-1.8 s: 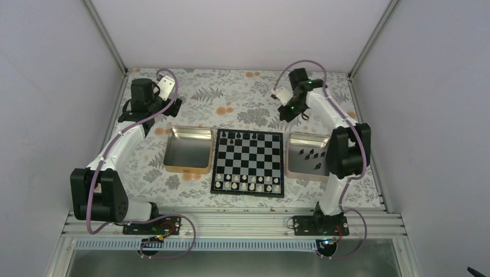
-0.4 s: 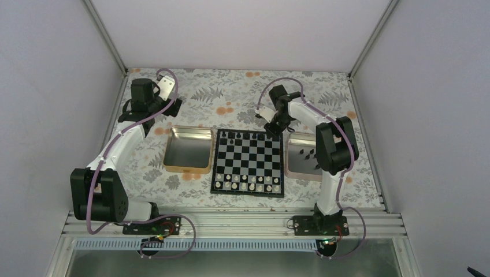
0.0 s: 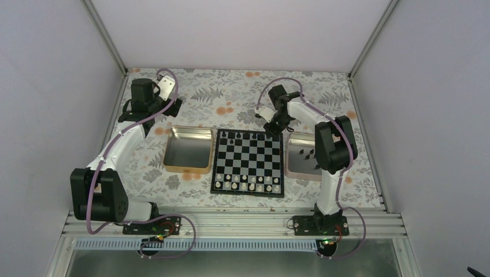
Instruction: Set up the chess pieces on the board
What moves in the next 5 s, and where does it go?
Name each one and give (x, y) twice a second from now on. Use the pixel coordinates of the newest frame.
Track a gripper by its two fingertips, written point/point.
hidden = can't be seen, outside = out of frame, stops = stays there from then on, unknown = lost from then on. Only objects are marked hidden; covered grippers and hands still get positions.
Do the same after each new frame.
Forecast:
black chess rook: (318, 166) (318, 166) (318, 166) (318, 166) (318, 166) (318, 166) hidden hidden hidden (276, 135) (276, 137)
robot's left gripper: (159, 88)/(181, 99) (159, 88)/(181, 99) (160, 88)/(182, 99) (163, 88)/(184, 100) (164, 90)/(185, 101) (166, 91)/(187, 103) stops
robot's right gripper: (268, 136)/(269, 135) (270, 134)/(274, 129) (316, 142)/(323, 139) (315, 153)/(321, 151) (316, 161)/(324, 158) (316, 168)/(323, 165) (317, 165)/(323, 163) (320, 151)/(322, 150) (291, 126)/(293, 124) (275, 133)/(276, 131) (273, 135)/(275, 133)

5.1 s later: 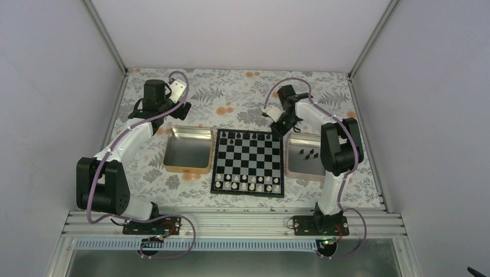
black chess pawn: (302, 152) (302, 152) (302, 152) (302, 152) (302, 151) (302, 151) hidden (251, 143) (246, 142) stops
robot's right gripper: (273, 135)/(275, 133) (278, 131)/(283, 127) (307, 155)/(313, 151) (302, 154)/(307, 151) (301, 149)/(304, 146) (300, 141)/(301, 141) (265, 129)/(266, 128) (247, 142)/(248, 140) (242, 144)/(243, 142) stops

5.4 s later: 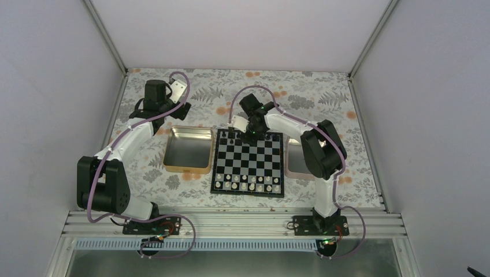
black chess pawn: hidden (307, 157) (307, 157) (307, 157) (307, 157) (307, 157) hidden (257, 140) (254, 141) stops
robot's right gripper: (243, 142)/(244, 139) (267, 119)/(272, 113) (310, 148)/(315, 145) (306, 155)/(311, 152) (305, 155)/(309, 153) (308, 156)/(309, 155) (292, 129)/(293, 128) (256, 140)/(257, 139) (250, 140)/(251, 139) stops

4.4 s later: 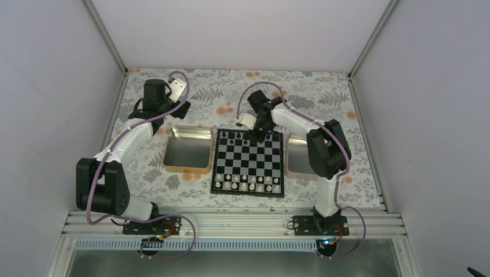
black chess pawn: hidden hidden (312, 152) (312, 152) (312, 152) (312, 152) (311, 151) (311, 151) hidden (260, 145) (260, 144)
robot's right gripper: (251, 141)/(252, 139) (252, 141)/(253, 139) (255, 141)/(257, 137) (319, 146)/(326, 142) (313, 152)/(319, 149) (311, 150)/(317, 147) (311, 149)/(315, 147) (308, 145)/(310, 143) (272, 129)/(273, 127) (258, 142)/(260, 140) (258, 144)/(260, 141)

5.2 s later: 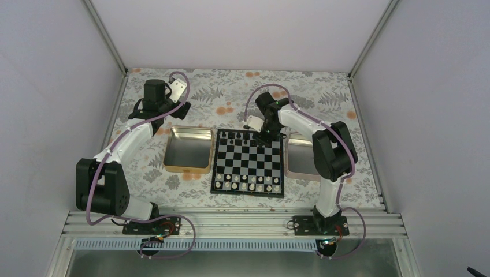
robot's right gripper: (259, 145)/(261, 142) (259, 145)/(261, 142) (259, 147)/(261, 144) (260, 146)/(261, 144) (260, 142)/(261, 141) (260, 143)/(262, 140) (263, 140)/(266, 136) (318, 152)/(324, 148) (315, 156)/(320, 153) (316, 151)/(318, 150) (279, 131)/(280, 129)

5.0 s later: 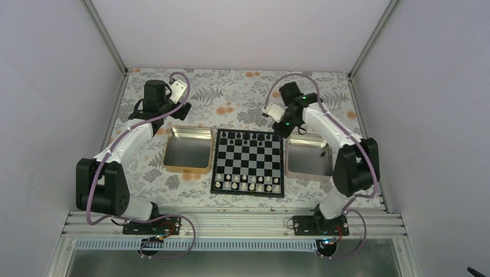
robot's right gripper: (277, 133)/(278, 131) (268, 142)/(269, 140) (267, 144)/(269, 142) (271, 140)/(275, 135) (323, 158)/(331, 154) (321, 154)/(327, 151) (320, 152)/(327, 148) (321, 153)/(327, 149) (322, 155)/(328, 151) (323, 155)/(326, 153) (304, 134)/(305, 132)

